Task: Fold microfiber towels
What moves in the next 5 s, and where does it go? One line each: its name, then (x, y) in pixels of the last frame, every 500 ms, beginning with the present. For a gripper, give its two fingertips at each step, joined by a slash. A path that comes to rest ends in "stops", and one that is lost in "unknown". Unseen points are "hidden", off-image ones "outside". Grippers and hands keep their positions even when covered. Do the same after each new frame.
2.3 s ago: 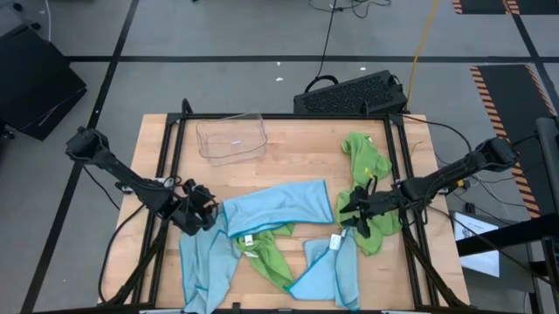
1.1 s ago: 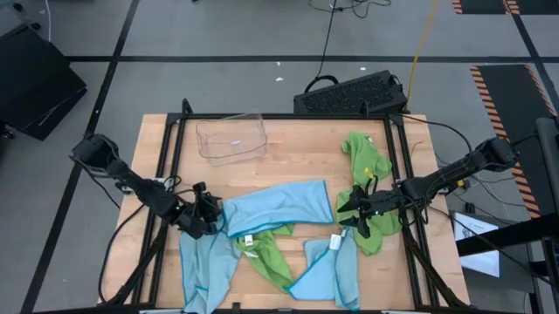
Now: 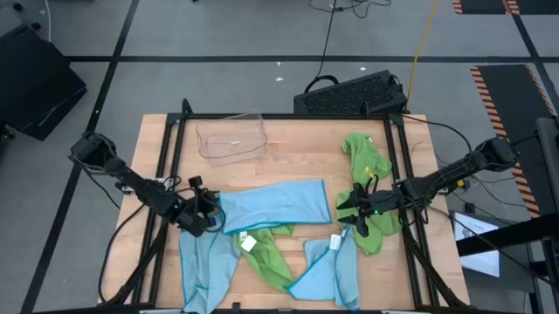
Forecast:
robot's left gripper: (219, 192)/(221, 196) (225, 202)/(227, 213) (228, 224)/(229, 236) (228, 225)/(230, 239) (229, 231)/(229, 231) (233, 225)/(233, 226) (239, 231)/(239, 232) (240, 232)/(240, 233) (241, 232)/(241, 233) (242, 226)/(241, 230) (229, 213)/(232, 228)
robot's right gripper: (337, 220)/(337, 209) (337, 220)/(337, 210) (337, 220)/(337, 210) (337, 220)/(337, 210) (335, 216)/(336, 205) (302, 215)/(304, 203) (252, 235)/(252, 221) (244, 237)/(244, 224) (245, 231)/(245, 224) (248, 222)/(248, 221) (250, 215)/(250, 215)

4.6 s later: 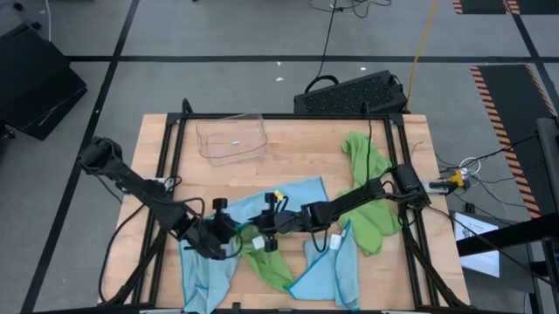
robot's left gripper: (240, 224)/(240, 232) (228, 211)/(231, 226) (223, 204)/(225, 215) (225, 208)/(226, 212) (226, 213)/(226, 213) stops
robot's right gripper: (250, 220)/(250, 220) (250, 213)/(250, 213) (250, 209)/(250, 209) (250, 209)/(250, 209) (252, 216)/(252, 211) (251, 236)/(249, 222) (245, 242)/(241, 229) (239, 247)/(232, 234) (243, 244)/(236, 235) (241, 237)/(237, 232) (241, 236)/(241, 235)

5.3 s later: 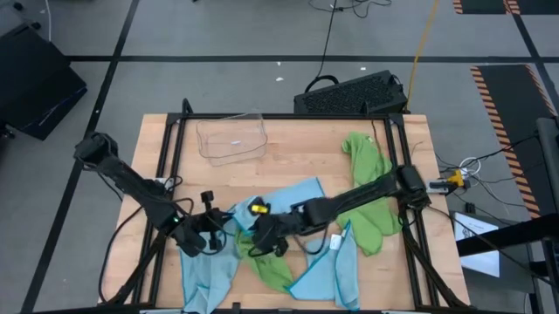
light blue microfiber towel: (279, 204) (290, 212) (297, 211) (297, 212) (296, 215) (296, 215) (296, 215) (296, 214) (295, 214) (287, 192) (279, 171)
light blue microfiber towel: (210, 259) (220, 245) (222, 245) (221, 246) (218, 259) stops
robot's left gripper: (236, 214)/(236, 215) (236, 205)/(236, 206) (238, 202)/(240, 209) (224, 211)/(227, 218) (237, 215)/(239, 223) (259, 217)/(261, 229) (270, 209)/(274, 224) (272, 206)/(275, 214) (269, 215)/(269, 216) (256, 176)/(256, 177) (246, 166)/(246, 167)
robot's right gripper: (251, 228)/(251, 228) (276, 205)/(276, 205) (285, 201)/(285, 200) (286, 205)/(286, 205) (288, 215)/(288, 215) (288, 213)/(288, 213) (289, 213)/(289, 213) (289, 213)/(289, 213) (289, 213)/(289, 213) (278, 172)/(278, 171) (286, 147)/(286, 147)

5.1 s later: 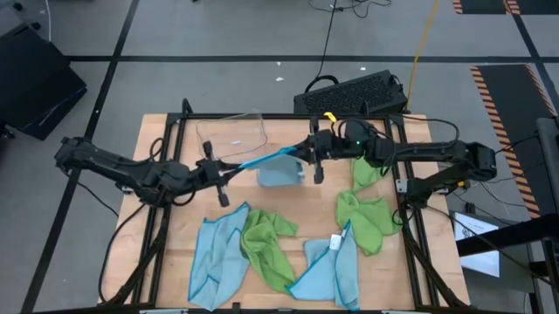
light blue microfiber towel: (277, 167) (281, 156) (284, 155) (285, 191) (286, 206) stops
robot's left gripper: (247, 169)/(247, 169) (250, 150)/(250, 151) (256, 156)/(256, 156) (253, 213)/(253, 213) (261, 208)/(261, 208) (264, 206)/(264, 207) (264, 195)/(264, 195) (268, 185)/(268, 185) (271, 183)/(271, 183) (271, 181)/(272, 184) (271, 176)/(274, 185)
robot's right gripper: (286, 147)/(286, 147) (289, 129)/(289, 129) (296, 136)/(296, 136) (299, 206)/(299, 206) (302, 206)/(302, 206) (303, 212)/(303, 212) (300, 206)/(300, 206) (302, 198)/(302, 198) (303, 196)/(303, 195) (305, 194)/(307, 189) (304, 195)/(307, 188)

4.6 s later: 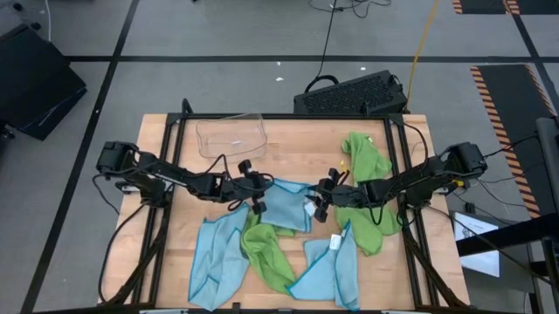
robot's left gripper: (270, 180)/(272, 185) (271, 179)/(275, 188) (279, 193)/(280, 200) (274, 195)/(275, 203) (271, 212)/(270, 226) (271, 211)/(271, 225) (268, 219)/(267, 235) (267, 208)/(265, 220) stops
robot's right gripper: (305, 195)/(307, 189) (304, 195)/(307, 188) (302, 186)/(303, 184) (311, 192)/(311, 191) (310, 198)/(310, 197) (313, 198)/(317, 191) (310, 220)/(311, 211) stops

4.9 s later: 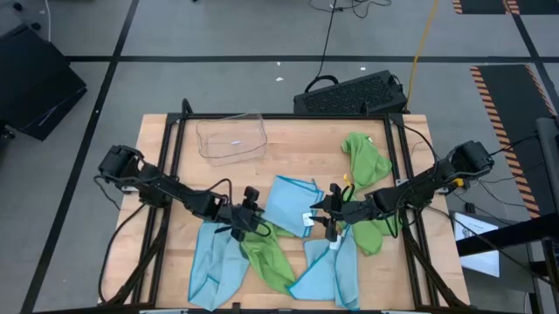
robot's left gripper: (264, 211)/(261, 218) (268, 211)/(266, 217) (272, 207)/(272, 207) (273, 199)/(273, 199) (273, 200)/(273, 200) (274, 202)/(274, 203) (273, 219)/(273, 220) (280, 193)/(280, 194) (281, 207)/(281, 207) (284, 208)/(284, 209) (275, 201)/(275, 202)
robot's right gripper: (309, 217)/(310, 208) (308, 217)/(310, 208) (309, 230)/(310, 220) (297, 235)/(300, 220) (298, 231)/(300, 221) (302, 225)/(302, 225) (308, 230)/(308, 230) (316, 212)/(316, 211) (316, 221)/(316, 221) (316, 213)/(316, 213) (312, 204)/(312, 204)

